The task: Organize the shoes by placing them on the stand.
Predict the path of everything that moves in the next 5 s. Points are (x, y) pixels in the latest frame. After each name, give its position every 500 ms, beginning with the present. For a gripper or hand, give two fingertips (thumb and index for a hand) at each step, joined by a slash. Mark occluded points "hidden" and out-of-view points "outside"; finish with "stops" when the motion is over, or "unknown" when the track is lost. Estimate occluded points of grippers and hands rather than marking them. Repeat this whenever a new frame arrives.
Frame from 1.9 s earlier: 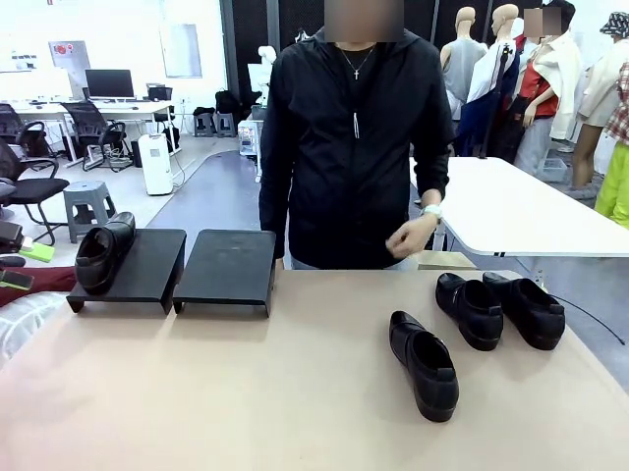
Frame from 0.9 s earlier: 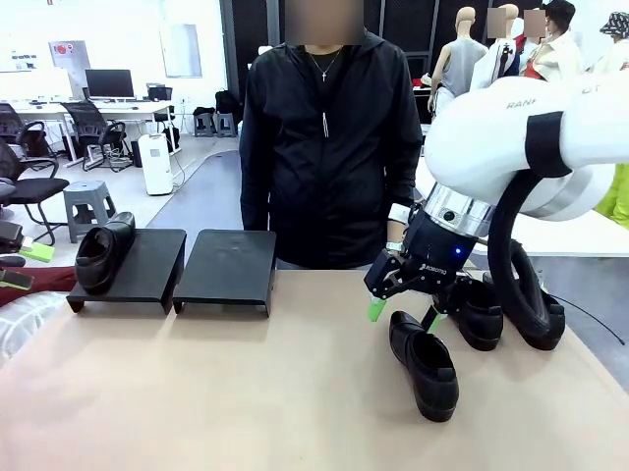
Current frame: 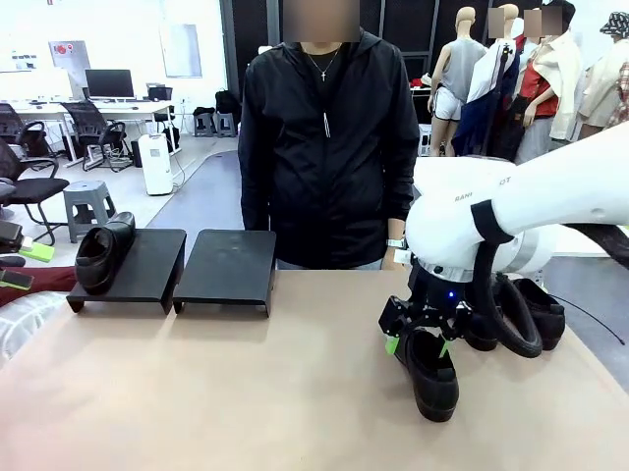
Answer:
black leather shoe with buckle: (424, 365) (424, 365) (424, 365) (424, 359) (429, 345) (435, 344) (374, 352) (280, 354) (269, 367) (265, 380) (263, 383)
hand on the right: (381, 270)/(388, 281) (383, 272)/(389, 283) outside outside (408, 269)/(414, 280) (407, 269)/(413, 280) (407, 269)/(413, 280) outside outside outside (406, 269)/(412, 280)
robot's right gripper: (435, 355)/(390, 351) (432, 366)/(388, 360) (416, 363)/(392, 360) (405, 361)/(403, 361) (417, 335)/(415, 335) (426, 334)/(424, 334) (365, 340)/(363, 340) (261, 339)/(260, 338) (248, 358)/(246, 358) (254, 363)/(244, 362) (281, 325)/(245, 317)

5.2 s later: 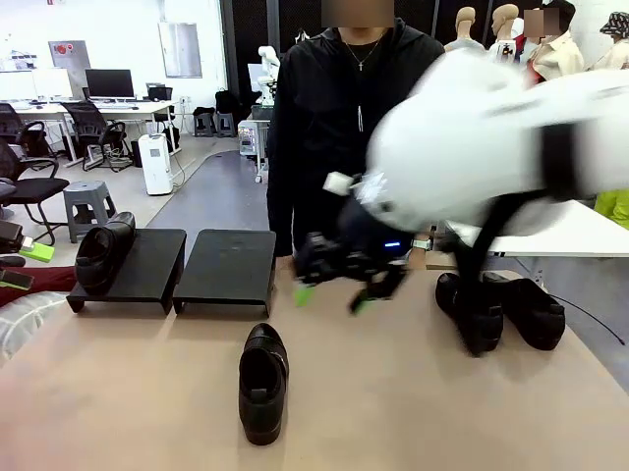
robot's left gripper: (50, 256)/(31, 280) (50, 256)/(31, 280) (50, 256)/(31, 280) (50, 256)/(31, 280) (50, 256)/(31, 280) (50, 256)/(31, 280) (133, 270)/(102, 286) (250, 375)/(205, 369) (252, 378)/(207, 374) (261, 379)/(212, 386) (258, 375)/(214, 384)
robot's right gripper: (339, 314)/(292, 302) (537, 306)/(507, 280) outside/(612, 276) outside/(611, 281) stops

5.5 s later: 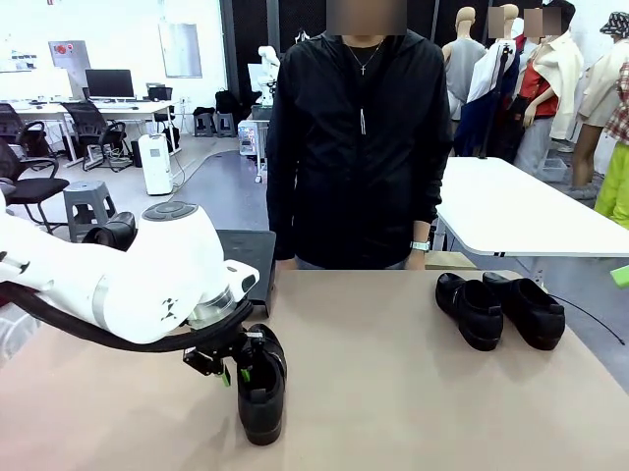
black leather shoe with buckle: (262, 383) (257, 380) (218, 360) (132, 300) (92, 301) (103, 295) (139, 247) (144, 242) (149, 245) stops
robot's left gripper: (250, 377)/(228, 381) (242, 379)/(240, 379) (206, 360)/(204, 360) (92, 290)/(90, 290) (75, 293)/(73, 293) (78, 291)/(76, 291) (122, 235)/(121, 235) (127, 235)/(126, 235) (135, 238)/(131, 239) (142, 220)/(121, 222) (147, 221)/(114, 228)

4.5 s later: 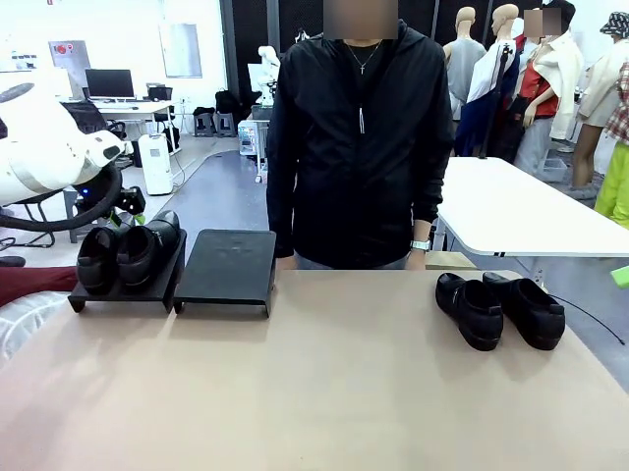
robot's left gripper: (142, 220)/(121, 222) (147, 221)/(114, 228) (75, 258)/(57, 274) (33, 269)/(29, 293) (46, 275)/(38, 296) stops
robot's right gripper: outside/(615, 281) outside/(615, 281) outside/(615, 282) outside/(615, 282) outside/(615, 282) outside/(615, 282) outside/(602, 291) (573, 309)/(517, 295) (572, 307)/(516, 294) (550, 299)/(499, 289) (534, 286)/(488, 279)

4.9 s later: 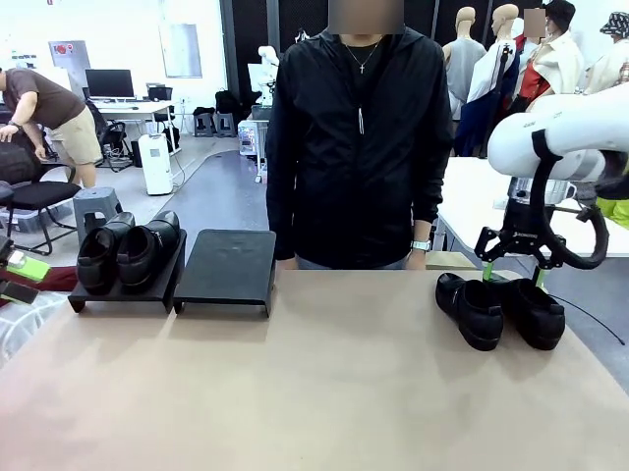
black leather shoe with strap: (470, 310) (470, 310) (470, 310) (470, 310) (470, 310) (470, 310) (471, 305) (471, 298) (460, 306) (463, 313) (386, 324)
robot's right gripper: (534, 286)/(488, 279) (528, 294)/(483, 286) (519, 303)/(474, 295) (512, 309)/(469, 299) (503, 310)/(475, 302) (493, 311)/(488, 309) (491, 310)/(490, 310) (491, 282)/(490, 281) (493, 298)/(492, 297) (494, 303)/(492, 303) (411, 320)/(410, 319)

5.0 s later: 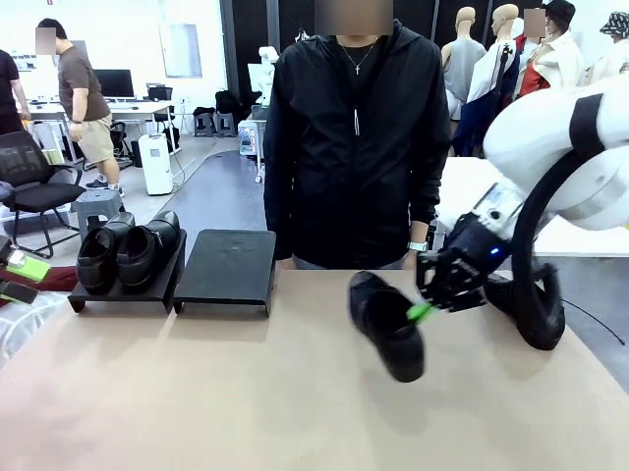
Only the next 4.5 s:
black leather shoe with strap: (386, 324) (314, 352) (255, 376) (255, 382) stops
robot's right gripper: (411, 320)/(410, 319) (304, 350)/(303, 349) (268, 381)/(266, 380) (278, 376)/(263, 363) (432, 325)/(393, 299) outside/(588, 275) outside/(622, 302) outside stops

